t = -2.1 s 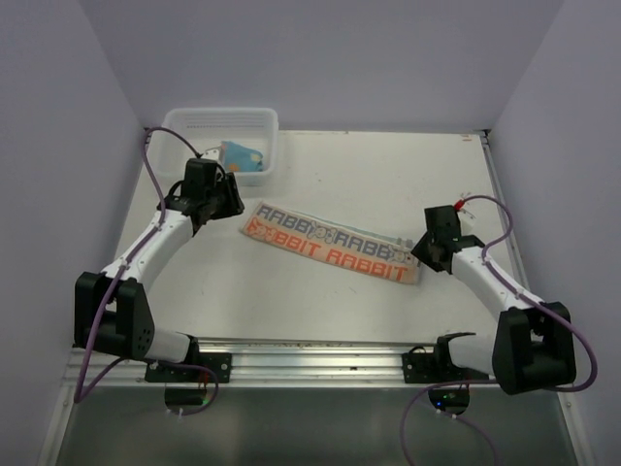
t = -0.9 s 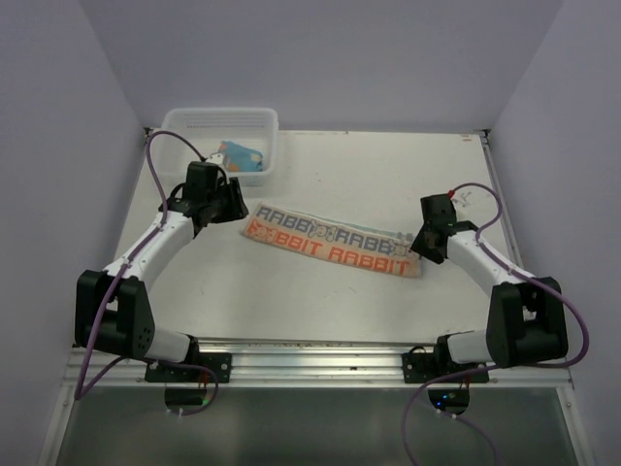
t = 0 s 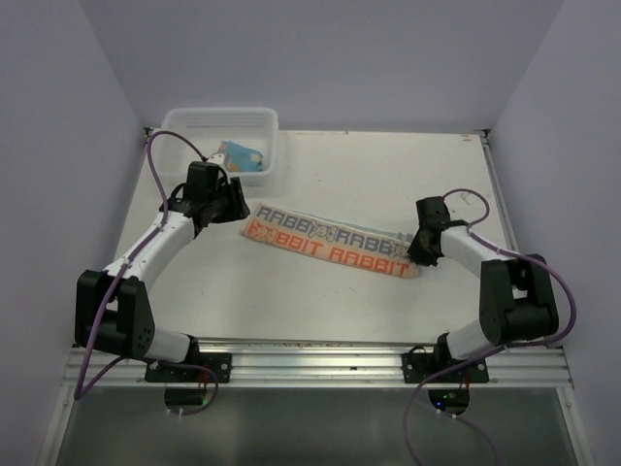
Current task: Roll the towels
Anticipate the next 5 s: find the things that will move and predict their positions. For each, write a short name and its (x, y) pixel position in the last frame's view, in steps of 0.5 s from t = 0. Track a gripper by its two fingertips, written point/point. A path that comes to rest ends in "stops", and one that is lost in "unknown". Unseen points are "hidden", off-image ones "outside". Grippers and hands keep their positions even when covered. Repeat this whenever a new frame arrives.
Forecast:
rabbit-print towel: (332, 241) (328, 239) (317, 236) (307, 232) (303, 232) (300, 231) (298, 231) (295, 230) stops
robot's left gripper: (235, 213)/(249, 211) (236, 213)/(251, 211) (237, 213)/(252, 211) (236, 211)/(250, 209) (236, 211)/(251, 209) (237, 213)/(252, 211) (237, 213)/(252, 211) (236, 212)/(252, 211) (241, 214)/(255, 213) (247, 216)/(260, 215) (249, 214)/(263, 213)
robot's right gripper: (414, 260)/(416, 261) (426, 243)/(426, 243) (369, 207)/(370, 207) (306, 202)/(307, 202) (285, 202)/(286, 202) (281, 203)/(282, 203) (268, 209)/(282, 212) (273, 199)/(288, 203) (326, 224)/(330, 225) (325, 246)/(328, 247) (322, 251)/(326, 251)

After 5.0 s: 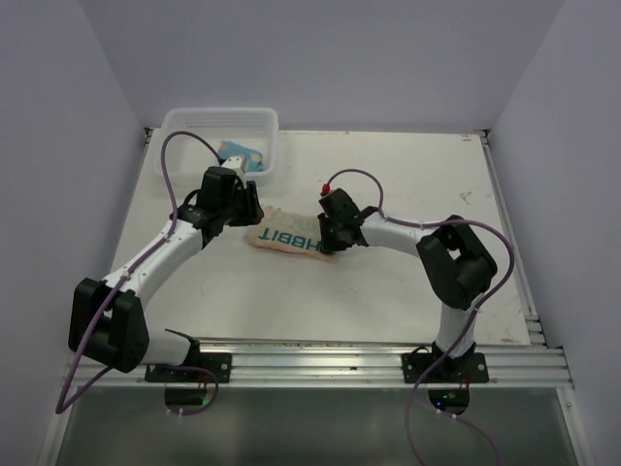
rabbit-print towel: (292, 232) (280, 254) (276, 272) (278, 277) (278, 277) (278, 277) (278, 277) (278, 277) (278, 277) (280, 277) (287, 279)
robot's left gripper: (249, 214)/(263, 213) (252, 222)/(265, 222) (244, 223)/(258, 222) (249, 211)/(263, 210) (306, 242)/(319, 246) (320, 253)/(333, 257) (317, 256)/(330, 259) (319, 260)/(328, 261) (320, 259)/(325, 260) (320, 259)/(324, 260) (326, 256)/(327, 256)
robot's right gripper: (322, 251)/(326, 251) (308, 272)/(314, 269) (305, 294)/(314, 286) (323, 264)/(334, 263) (343, 299)/(351, 301) (331, 297)/(338, 299) (330, 299)/(337, 301) (325, 296)/(334, 298) (324, 294)/(332, 296) (319, 291)/(325, 292) (333, 288)/(333, 288)

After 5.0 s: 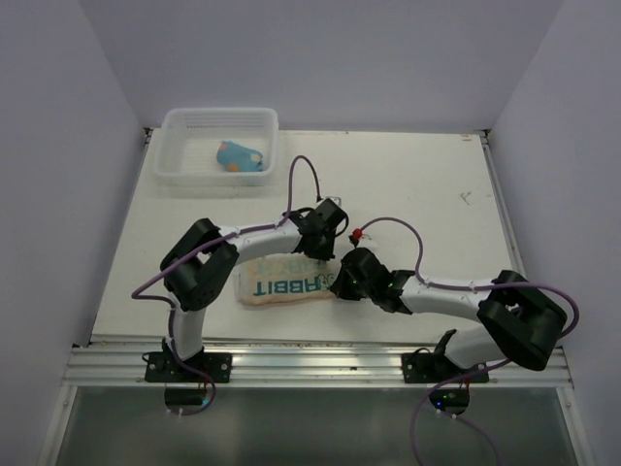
robot's right gripper: (332, 289)/(332, 289) (340, 289)/(340, 289) (343, 291)/(343, 291) (343, 292)/(343, 292) (339, 293)/(339, 293) (335, 298)/(339, 294) (320, 288)/(331, 284) (344, 270)/(349, 271) (326, 272)/(333, 274) (322, 279)/(332, 281) (321, 281)/(321, 281)

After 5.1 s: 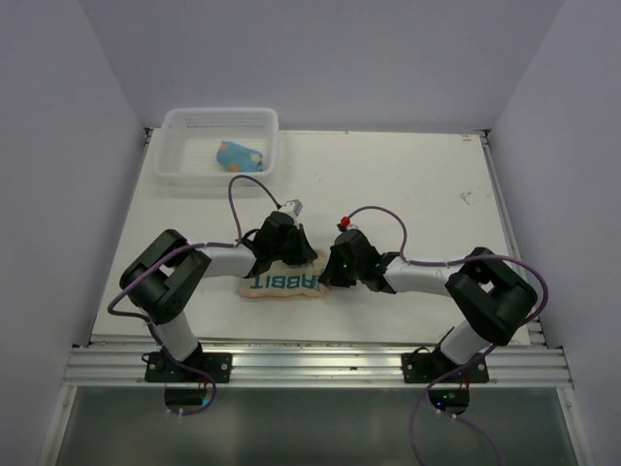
rabbit-print towel: (285, 275) (296, 282) (316, 283) (316, 283) (312, 286) (310, 286) (310, 287) (311, 288) (313, 290) stops
robot's left gripper: (315, 254)/(315, 254) (308, 246)/(315, 246) (303, 241)/(311, 240) (292, 234)/(300, 232) (308, 225)/(313, 224) (332, 240)/(336, 239) (342, 256)/(345, 255) (340, 264)/(343, 264) (339, 264)/(341, 264) (333, 264)/(334, 264) (333, 265)/(334, 264)
robot's right gripper: (321, 281)/(321, 281) (337, 282)/(337, 282) (358, 277)/(358, 277) (354, 280)/(354, 280) (348, 281)/(348, 281) (348, 281)/(348, 280) (348, 281)/(348, 280) (349, 280)/(349, 280) (352, 283)/(355, 279) (334, 276)/(342, 272) (350, 267)/(358, 267)

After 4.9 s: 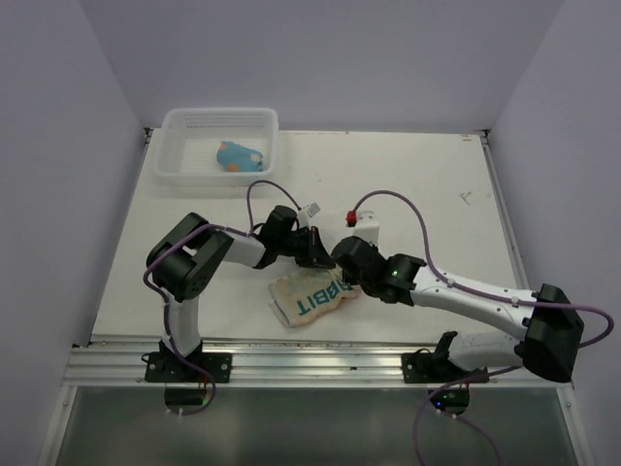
rabbit-print towel: (313, 292) (312, 292) (309, 289) (309, 289) (310, 293) (307, 300) (303, 304) (300, 307) (297, 310) stops
robot's left gripper: (333, 265)/(334, 264) (332, 264)/(332, 264) (330, 264)/(330, 264) (330, 264)/(330, 264) (329, 255)/(329, 255) (324, 254)/(324, 254) (318, 247)/(318, 247) (314, 248)/(314, 248) (327, 269)/(327, 269) (326, 288)/(326, 288) (320, 292)/(320, 292)
robot's right gripper: (346, 266)/(354, 265) (352, 289)/(360, 292) (347, 291)/(356, 295) (346, 289)/(347, 290) (352, 292)/(353, 292) (347, 293)/(349, 292) (332, 301)/(333, 300) (330, 304)/(331, 302) (327, 304)/(328, 302) stops

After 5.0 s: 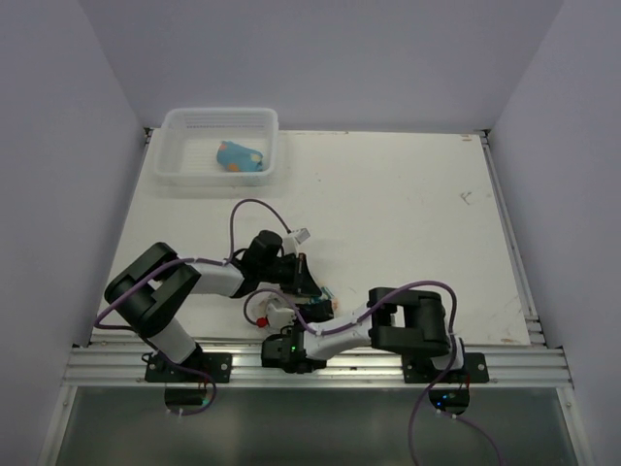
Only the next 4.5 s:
robot's left gripper: (320, 292)/(320, 292) (320, 292)/(320, 292) (320, 292)/(320, 292) (320, 293)/(320, 293) (318, 294)/(318, 294) (316, 293)/(316, 293) (317, 283)/(317, 283) (312, 264)/(312, 264) (311, 273)/(311, 273) (307, 289)/(307, 289)
robot's right gripper: (325, 305)/(326, 301) (314, 305)/(321, 297) (317, 291)/(328, 285) (322, 299)/(332, 297) (318, 302)/(330, 301) (319, 302)/(321, 302) (323, 300)/(326, 300) (326, 298)/(328, 297) (318, 304)/(319, 302) (320, 307)/(321, 305)

